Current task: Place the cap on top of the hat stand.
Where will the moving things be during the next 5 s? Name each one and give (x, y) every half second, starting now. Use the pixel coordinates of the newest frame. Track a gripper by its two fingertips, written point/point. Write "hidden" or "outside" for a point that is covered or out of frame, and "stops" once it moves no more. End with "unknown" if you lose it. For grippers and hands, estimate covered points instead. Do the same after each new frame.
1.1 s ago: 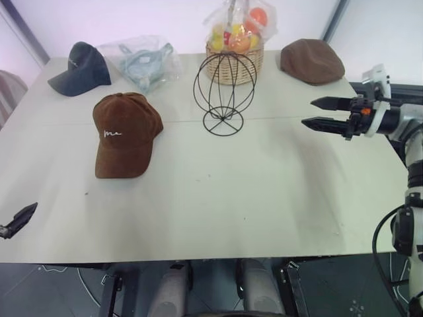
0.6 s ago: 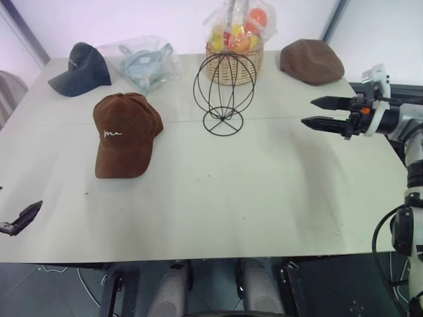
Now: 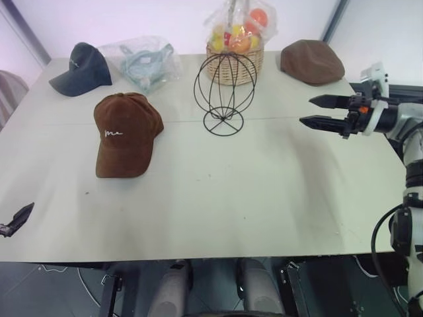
brown baseball cap: (126, 134) (126, 134) (131, 133) (135, 131) (139, 129) (139, 105) (146, 26) (213, 13) (248, 45) (243, 66) (240, 79)
left gripper: (0, 190)/(34, 202) (0, 180)/(23, 190) (51, 164)/(69, 191) (94, 161)/(104, 181) (121, 156)/(126, 169) (124, 135)/(124, 141) (130, 64)/(132, 70) (193, 44)/(195, 50) (232, 84)/(232, 90) (234, 104)/(234, 110) (235, 117)/(235, 122)
right gripper: (308, 100)/(299, 120) (291, 100)/(290, 125) (280, 119)/(278, 145) (278, 121)/(276, 147) (278, 120)/(275, 147) (280, 117)/(275, 143) (293, 107)/(287, 132) (331, 90)/(321, 116) (345, 92)/(333, 115) (350, 91)/(338, 113) (351, 90)/(339, 112)

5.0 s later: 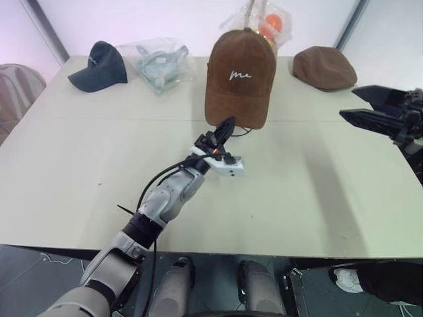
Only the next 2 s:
brown baseball cap: (240, 79) (240, 79) (240, 82) (242, 90) (240, 90)
left gripper: (235, 117)/(235, 122) (233, 114)/(236, 127) (227, 112)/(234, 136) (183, 116)/(202, 137) (95, 75)/(143, 89)
right gripper: (351, 90)/(339, 112) (350, 90)/(338, 111) (348, 90)/(334, 111) (341, 95)/(329, 116) (339, 96)/(327, 117)

